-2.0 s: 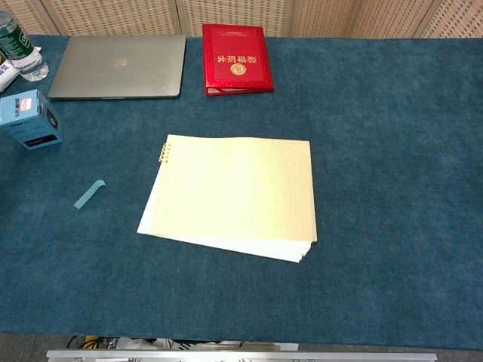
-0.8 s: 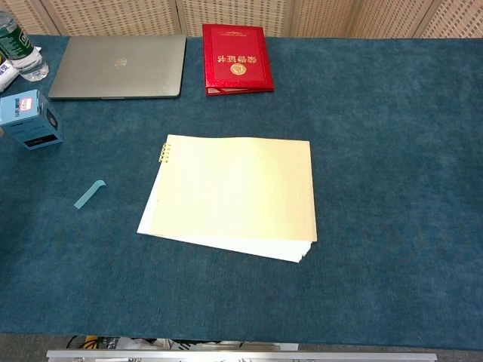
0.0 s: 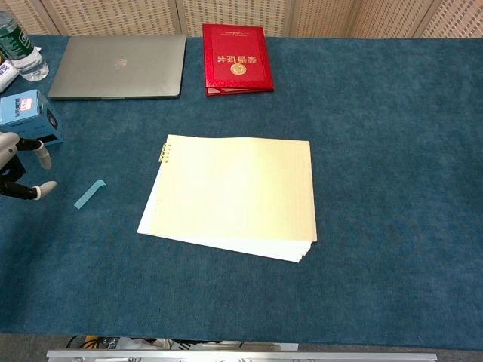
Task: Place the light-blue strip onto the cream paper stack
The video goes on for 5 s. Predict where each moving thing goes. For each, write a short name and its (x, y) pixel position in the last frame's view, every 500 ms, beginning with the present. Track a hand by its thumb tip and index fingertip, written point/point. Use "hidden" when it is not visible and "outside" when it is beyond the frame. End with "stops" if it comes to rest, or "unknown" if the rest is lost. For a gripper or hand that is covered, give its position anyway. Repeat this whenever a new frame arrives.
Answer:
robot hand: (56, 183)/(48, 167) (79, 189)/(66, 181) (81, 195)/(75, 178) (84, 200)/(83, 179) (88, 203)/(85, 183) (88, 202)/(85, 184) (90, 203)/(85, 188) (89, 201)/(86, 191) (90, 199)/(87, 194) (89, 195)/(87, 192) (90, 193)/(88, 189)

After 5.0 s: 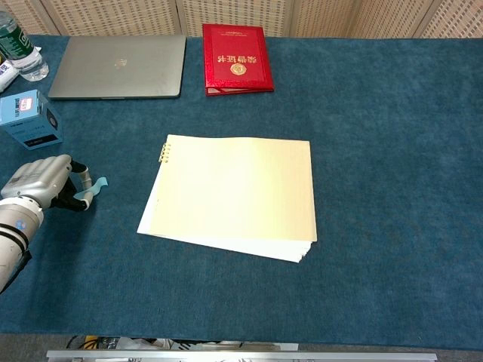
light-blue paper strip: (91, 189) (91, 186) (107, 181) (147, 184) (179, 186) (181, 179) (182, 173) (188, 175) (195, 176) stops
robot hand: (90, 193)/(88, 189) (88, 188)/(86, 185) (106, 182)/(105, 179) (146, 183)/(146, 180) (176, 184)/(177, 181) (177, 177)/(179, 173) (175, 173)/(181, 166) (184, 183)/(194, 175) (198, 187)/(214, 172) (201, 181)/(223, 161) (174, 186)/(189, 175)

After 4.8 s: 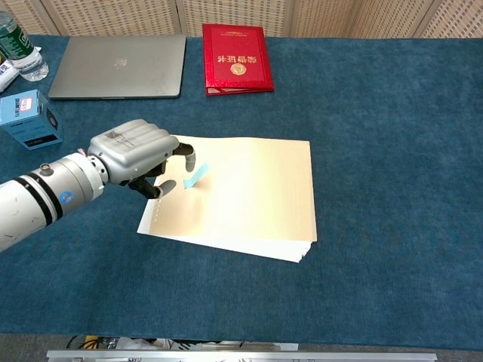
robot hand: (175, 182)/(189, 170) (173, 195)/(189, 183) (172, 195)/(187, 183) (172, 196)/(188, 184) (173, 197)/(188, 186) (175, 195)/(191, 183) (178, 197)/(194, 186) (177, 196)/(192, 185) (178, 197)/(192, 187) (171, 195)/(186, 184) (167, 196)/(182, 185)

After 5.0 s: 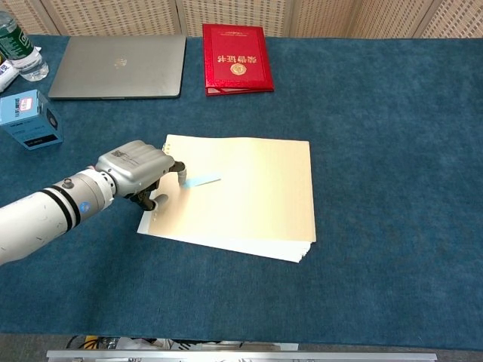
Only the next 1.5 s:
robot hand: (167, 196)/(182, 185) (169, 198)/(185, 187) (165, 189)/(180, 176) (75, 135)/(90, 109)

